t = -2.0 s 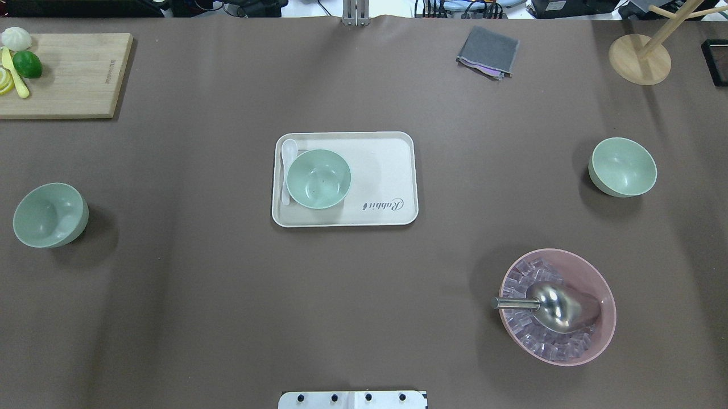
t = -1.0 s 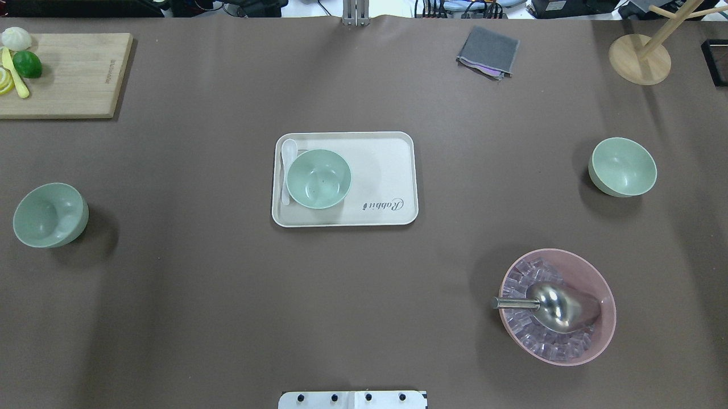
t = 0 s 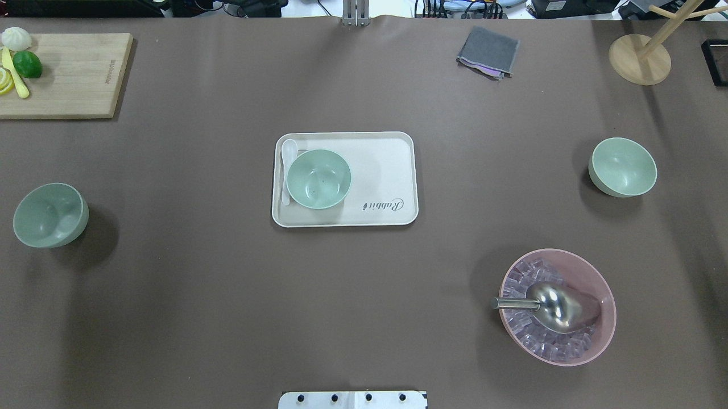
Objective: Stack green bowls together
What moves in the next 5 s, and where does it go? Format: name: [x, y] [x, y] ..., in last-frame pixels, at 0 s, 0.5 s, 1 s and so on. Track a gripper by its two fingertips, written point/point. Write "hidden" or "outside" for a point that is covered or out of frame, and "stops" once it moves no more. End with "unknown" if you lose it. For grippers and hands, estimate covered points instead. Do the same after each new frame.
green bowl: [50, 215] [50, 215] [50, 215] [50, 215] [51, 216] [80, 210] [151, 194] [222, 177] [285, 167] [318, 164] [321, 168]
robot's left gripper: outside outside outside/[16, 202] [14, 205]/[28, 209] [20, 207]/[22, 207] [25, 206]/[26, 207] [58, 186]/[60, 186] [176, 172]/[178, 172] [257, 164]/[259, 164] [289, 160]/[291, 160] [289, 169]/[291, 169]
robot's right gripper: outside [710, 172]/outside [699, 173]/outside [699, 173]/outside [699, 173]/outside [700, 174]/outside [701, 176]/outside stops

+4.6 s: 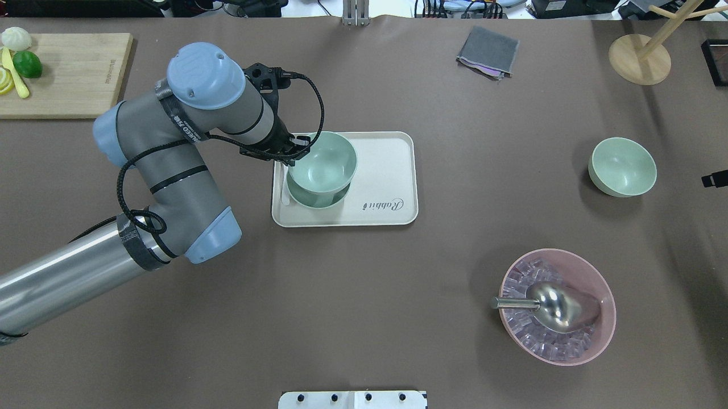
green bowl: [322, 164] [320, 169] [319, 173] stops
robot's left gripper: [289, 162]/[291, 162] [288, 170]/[290, 170] [286, 171]/[288, 171] [285, 172]/[287, 172] [285, 173]/[287, 173] [287, 174]/[289, 174] [289, 172]/[294, 172] [242, 153]/[279, 157] [112, 133]/[153, 151] [37, 129]/[78, 151] [33, 128]/[74, 150]
robot's right gripper: [701, 180]/outside [701, 180]/outside [701, 180]/outside [701, 180]/outside [701, 180]/outside [701, 180]/outside [699, 178]/outside [684, 165]/[723, 154] [657, 158]/[695, 152] [636, 167]/[668, 164] [641, 171]/[654, 169]

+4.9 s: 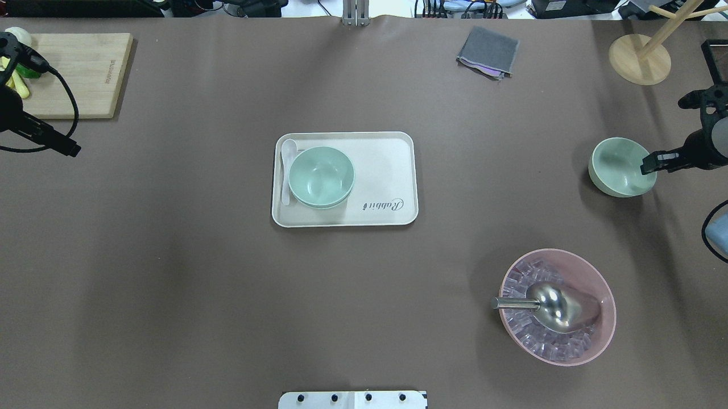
green bowl: [622, 167] [605, 154] [587, 142] [567, 130] [527, 123] [447, 138] [393, 156] [342, 154] [322, 169] [319, 174] [318, 175]
robot's left gripper: [33, 128]/[73, 150] [33, 128]/[74, 150] [32, 126]/[73, 148] [2, 126]/[45, 144] outside outside outside outside stops
robot's right gripper: [639, 170]/[659, 168] [642, 170]/[648, 169] [628, 158]/[631, 158] [593, 125]/[595, 125] [547, 119]/[550, 119] [465, 148]/[467, 149] [406, 172]/[408, 173] [364, 166]/[366, 168] [352, 186]/[354, 187] [345, 191]/[347, 192] [346, 189]/[348, 190]

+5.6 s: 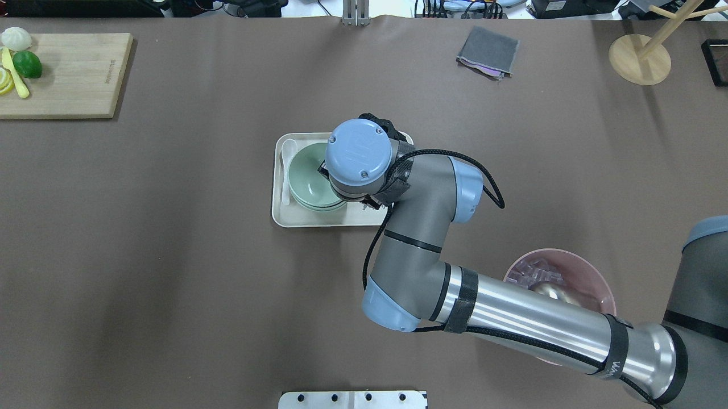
robot's right gripper: [347, 189]/[349, 190] [337, 178]/[361, 189] [376, 152]/[419, 164] [505, 134]/[553, 135] [678, 139]/outside outside outside outside outside outside outside

